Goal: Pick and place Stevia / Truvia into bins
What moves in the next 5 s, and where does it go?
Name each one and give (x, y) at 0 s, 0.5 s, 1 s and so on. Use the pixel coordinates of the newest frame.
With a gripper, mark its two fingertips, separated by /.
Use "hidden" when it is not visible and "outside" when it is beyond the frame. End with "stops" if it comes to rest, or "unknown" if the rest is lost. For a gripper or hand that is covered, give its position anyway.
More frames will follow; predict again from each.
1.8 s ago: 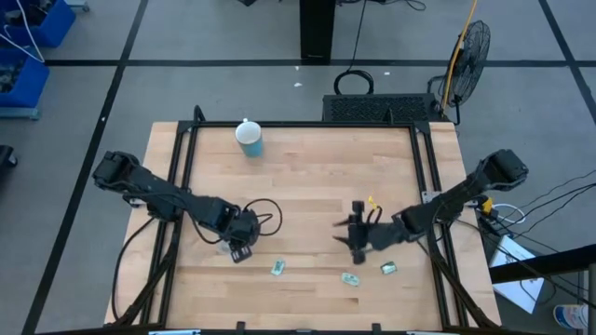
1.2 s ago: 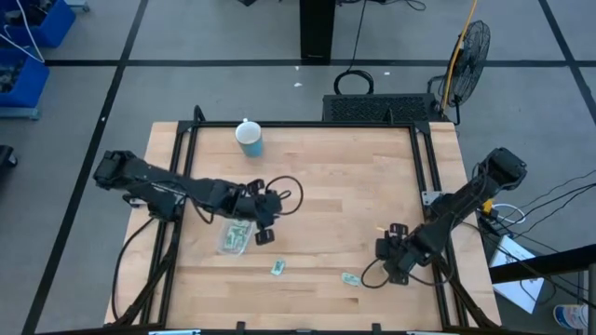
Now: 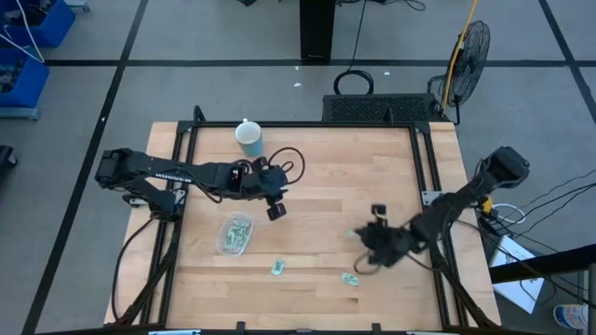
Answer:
green sweetener packet: (352, 233) (311, 197) (308, 195) (305, 192) hidden hidden hidden hidden hidden (232, 238) (232, 238)
green sweetener packet: (350, 279) (350, 279) (350, 279) (350, 279) (350, 279) (350, 279) (350, 279) (348, 275) (344, 266) (334, 249) (313, 218)
robot's left gripper: (285, 184)/(287, 189) (292, 186)/(295, 196) (305, 187)/(307, 200) (306, 193)/(306, 195) (267, 206)/(267, 207) (234, 236)/(236, 240) (257, 236)/(259, 243) (273, 236)/(273, 242) (275, 229)/(275, 236) (278, 215)/(279, 222) (298, 208)/(300, 216)
robot's right gripper: (356, 230)/(356, 230) (314, 196)/(314, 196) (308, 191)/(308, 191) (306, 195)/(307, 192) (310, 203)/(312, 195) (313, 227)/(314, 218) (335, 261)/(332, 251) (354, 276)/(351, 268) (349, 279)/(346, 271) (333, 248)/(333, 247) (312, 216)/(312, 215)

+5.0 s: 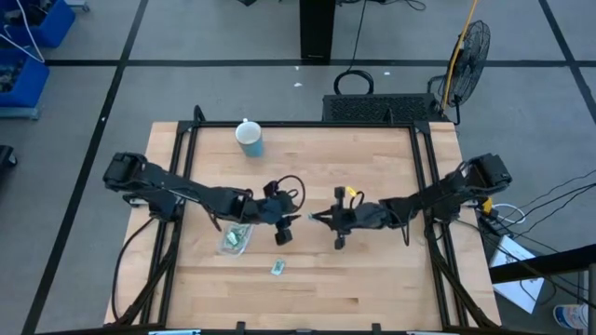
green sweetener packet: (313, 218) (309, 206) hidden hidden hidden hidden (229, 245) stops
green sweetener packet: (277, 267) (277, 267) (277, 267) (277, 267) (277, 267) (277, 267) (277, 267) (276, 266) (274, 266) (275, 257) (278, 244)
robot's left gripper: (298, 208)/(300, 216) (307, 200)/(311, 214) (309, 205)/(311, 211) (290, 210)/(290, 211) (242, 235)/(243, 238) (240, 224)/(245, 232) (255, 217)/(258, 224) stops
robot's right gripper: (312, 216)/(312, 215) (310, 204)/(310, 204) (309, 208)/(309, 206) (311, 212)/(311, 204) (312, 224)/(311, 215) (297, 253)/(294, 242) (281, 266)/(279, 257) (280, 255)/(280, 254) (276, 263)/(273, 257) (275, 264)/(271, 253) (279, 254)/(279, 253)

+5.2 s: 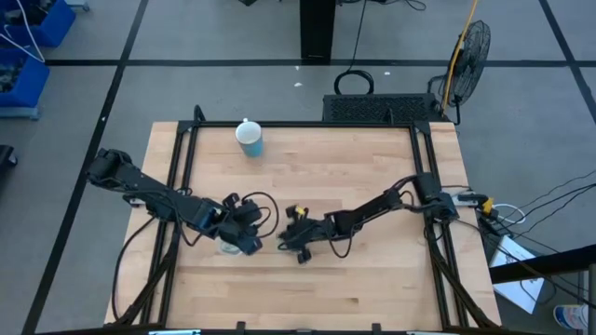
green sweetener packet: (279, 239) (276, 231) (272, 222) (271, 215) (271, 216) (270, 215) hidden hidden (238, 232) stops
robot's left gripper: (257, 218)/(260, 225) (267, 215)/(270, 223) (268, 213)/(271, 220) (269, 215)/(271, 222) (270, 219)/(271, 222) (270, 220)/(270, 220) (238, 227)/(238, 228) (236, 223)/(240, 229) (228, 187)/(232, 193) (239, 194)/(241, 201) (235, 192)/(237, 198)
robot's right gripper: (278, 237)/(277, 236) (277, 209)/(277, 209) (274, 220)/(274, 219) (274, 221)/(274, 220) (272, 216)/(272, 215) (272, 219)/(272, 212) (281, 224)/(280, 213) (284, 230)/(283, 220) (328, 207)/(329, 197) (360, 211)/(360, 201) (373, 216)/(371, 207)

